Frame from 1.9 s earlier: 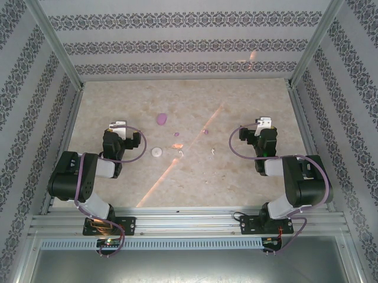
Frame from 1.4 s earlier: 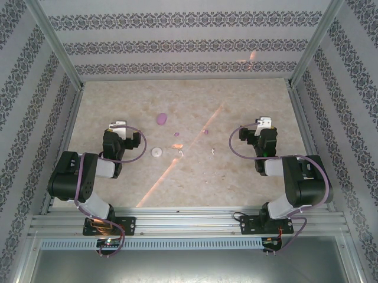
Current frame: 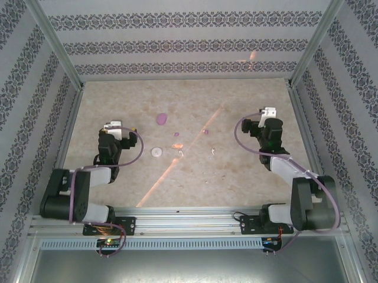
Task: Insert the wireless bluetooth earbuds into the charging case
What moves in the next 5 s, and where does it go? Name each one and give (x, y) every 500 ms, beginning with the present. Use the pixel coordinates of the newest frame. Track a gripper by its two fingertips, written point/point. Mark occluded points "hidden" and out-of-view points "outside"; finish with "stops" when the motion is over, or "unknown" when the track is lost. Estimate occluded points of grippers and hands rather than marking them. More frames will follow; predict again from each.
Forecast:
white round charging case: (157, 152) hidden hidden hidden hidden hidden (172, 151) (174, 150) (175, 149) (175, 145) (180, 139)
robot's left gripper: (110, 128)/(131, 129) (113, 134)/(134, 130) (146, 153)/(164, 154) (149, 155)/(163, 156) (150, 155)/(158, 157) (157, 156)/(165, 158) (166, 154)/(172, 158) (168, 155)/(174, 158) (171, 151)/(176, 155) (170, 151)/(177, 154) (170, 137)/(181, 145)
robot's right gripper: (248, 118)/(269, 119) (221, 131)/(241, 131) (198, 148)/(217, 148) (198, 148)/(216, 149) (198, 147)/(216, 149) (196, 146)/(212, 149) (184, 143)/(196, 149) (175, 144)/(185, 149) (173, 145)/(179, 148) (174, 146)/(176, 147) (180, 132)/(182, 132)

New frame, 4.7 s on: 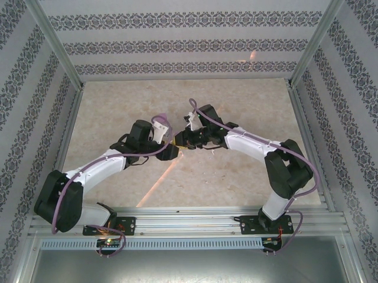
white round charging case: (175, 143) (183, 137) (185, 139) (184, 143) (185, 144) (184, 145) (181, 141) (177, 130) (177, 128) stops
robot's left gripper: (171, 146)/(179, 150) (167, 132)/(176, 145) (176, 136)/(179, 145) (181, 139)/(182, 147) (184, 144)/(185, 148) (184, 145)/(184, 146) (180, 144)/(181, 146) (177, 132)/(178, 134) (178, 130)/(179, 132) (178, 129)/(181, 134) (175, 130)/(179, 140)
robot's right gripper: (174, 144)/(176, 145) (185, 130)/(187, 130) (186, 141)/(187, 139) (185, 144)/(186, 141) (184, 144)/(185, 142) (185, 142)/(186, 139) (184, 128)/(190, 127) (178, 131)/(186, 136) (178, 127)/(180, 130) (179, 127)/(181, 129) (182, 128)/(184, 130)

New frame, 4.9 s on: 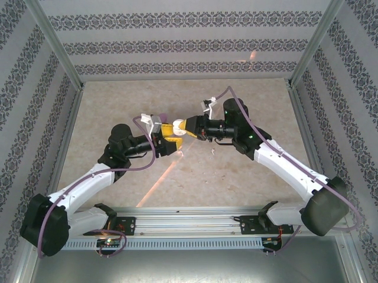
white round charging case: (180, 127) (181, 131) (181, 131) (178, 131) (176, 132) (174, 132) (164, 143) (160, 152) (159, 155) stops
robot's left gripper: (177, 129)/(182, 139) (177, 130)/(179, 138) (180, 131)/(181, 138) (181, 132)/(182, 138) (181, 134)/(182, 137) (174, 135)/(175, 137) (163, 146)/(164, 149) (159, 154)/(161, 157) (159, 158)/(161, 160) stops
robot's right gripper: (181, 127)/(182, 129) (183, 131)/(186, 132) (183, 131)/(185, 133) (182, 132)/(184, 133) (181, 131)/(184, 133) (187, 128)/(194, 132) (185, 144)/(192, 146) (178, 148)/(184, 147) (178, 150)/(184, 149) stops

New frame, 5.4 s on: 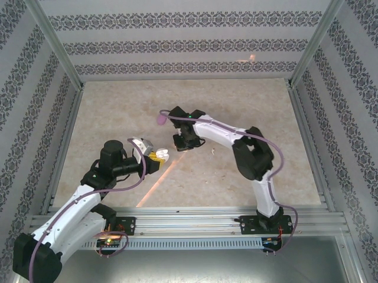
white round charging case: (162, 155) (168, 142) (177, 128) (176, 126) (176, 126) (177, 126) (178, 126) (178, 126) (177, 124) stops
white earbud: (182, 152) hidden (178, 123) (174, 125) (174, 125) (175, 126) (175, 127) (176, 127) (175, 125) (175, 124) hidden
robot's left gripper: (162, 158)/(163, 160) (168, 145)/(170, 148) (178, 131)/(180, 133) (178, 128)/(180, 130) (178, 128)/(180, 130) (178, 128)/(181, 130) (179, 128)/(181, 130) (179, 128)/(181, 130) (179, 127)/(181, 129) stops
robot's right gripper: (183, 149)/(185, 148) (183, 124)/(184, 125) (181, 122)/(182, 122) (176, 122)/(176, 123) (178, 122)/(178, 122) (179, 124)/(180, 124) (181, 125)/(182, 125) (181, 126)/(182, 127) (179, 126)/(183, 127) (177, 123)/(183, 125) (174, 121)/(183, 124)

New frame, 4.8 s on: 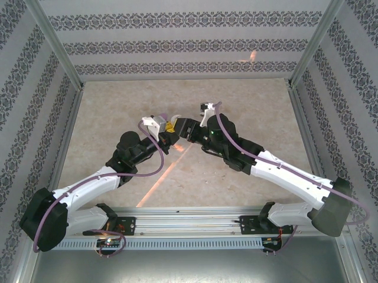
white round charging case: (176, 123) (176, 123) (181, 126) (185, 129) (185, 127) (185, 128) (183, 130) (181, 134) (175, 148) stops
white earbud: hidden hidden hidden (185, 131) (183, 129) (182, 128) (181, 131) (178, 136) (172, 149) stops
robot's left gripper: (178, 125)/(181, 127) (178, 125)/(181, 127) (180, 125)/(182, 127) (185, 132)/(186, 135) (186, 130)/(187, 133) (186, 131)/(187, 133) (186, 132)/(187, 134) (181, 137)/(182, 140) (175, 151)/(176, 153) stops
robot's right gripper: (175, 122)/(183, 124) (174, 121)/(184, 124) (192, 115)/(197, 116) (193, 126)/(194, 126) (186, 132)/(188, 132) (183, 132)/(184, 131) (185, 132)/(187, 132) (214, 128)/(218, 130) (213, 147)/(220, 148) (209, 148)/(218, 148) (211, 151)/(217, 150)

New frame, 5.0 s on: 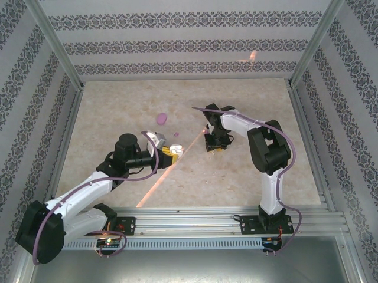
white round charging case: (175, 150) (177, 152) (177, 151) (177, 149) (178, 145) (178, 142) (179, 137) (179, 135) stops
white earbud: (174, 152) (175, 153) (175, 152) (175, 149) (175, 146) (176, 142) (176, 138) (177, 135) stops
white earbud: (213, 152) (213, 152) (210, 152) (205, 147) (201, 138) (196, 129) (191, 125) (185, 126) (182, 129) (183, 131) (183, 132)
robot's left gripper: (175, 153)/(177, 156) (176, 154)/(178, 156) (176, 154)/(178, 156) (177, 152)/(178, 155) (178, 147)/(180, 149) (179, 144)/(180, 146) (180, 140)/(181, 142) (179, 138)/(180, 140) stops
robot's right gripper: (211, 151)/(217, 150) (213, 150)/(215, 150) (211, 151)/(212, 150) (204, 142)/(204, 141) (202, 130)/(202, 130) (199, 126)/(199, 126) (194, 123)/(194, 123) (188, 124)/(188, 124) (185, 127)/(185, 127) (184, 128)/(185, 128) (185, 131)/(186, 131)

